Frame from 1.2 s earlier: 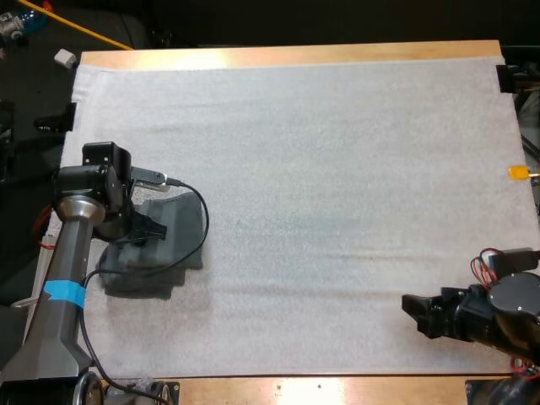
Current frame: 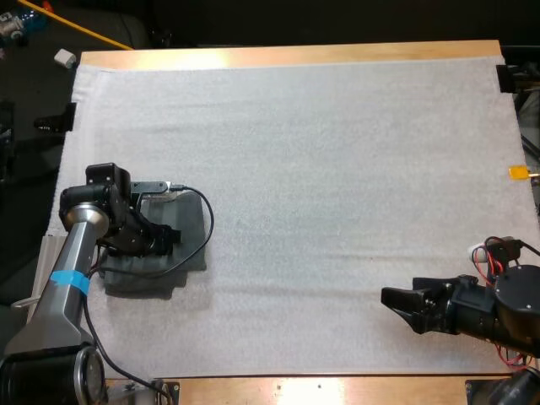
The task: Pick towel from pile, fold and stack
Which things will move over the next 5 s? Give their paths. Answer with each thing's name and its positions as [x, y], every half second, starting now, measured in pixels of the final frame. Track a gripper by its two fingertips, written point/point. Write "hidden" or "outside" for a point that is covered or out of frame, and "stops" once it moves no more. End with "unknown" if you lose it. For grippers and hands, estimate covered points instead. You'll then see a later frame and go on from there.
left gripper: [181, 233]/[180, 240] [178, 219]/[177, 227] [186, 208]/[186, 215] [181, 192]/[180, 199] [172, 186]/[172, 194] [166, 202]/[165, 212] [165, 216]/[164, 226] [166, 230]/[168, 242] [149, 270]/[167, 290] [133, 311]/[165, 337] [95, 330]/[147, 338]
right gripper: [381, 300]/[383, 289] [381, 300]/[383, 289] [381, 300]/[383, 289] [381, 299]/[383, 288] [385, 292]/[386, 281] [384, 257]/[385, 247] [407, 232]/[409, 224] [461, 234]/[464, 226] [480, 253]/[484, 247] [499, 273]/[504, 267] [508, 300]/[513, 296]

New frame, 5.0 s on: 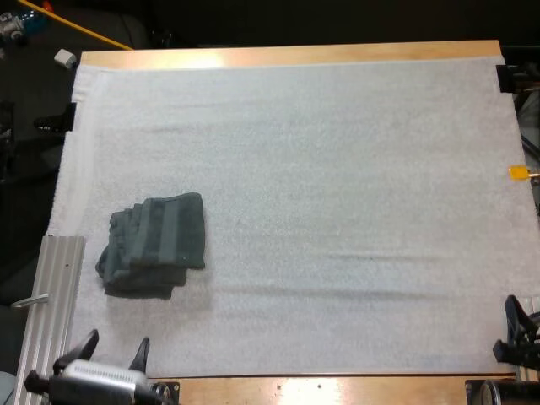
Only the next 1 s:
left gripper: [95, 330]/[147, 338] [99, 344]/[149, 354] [88, 321]/[141, 329]
right gripper: [508, 300]/[513, 296] [506, 318]/[511, 314] [510, 295]/[516, 291]

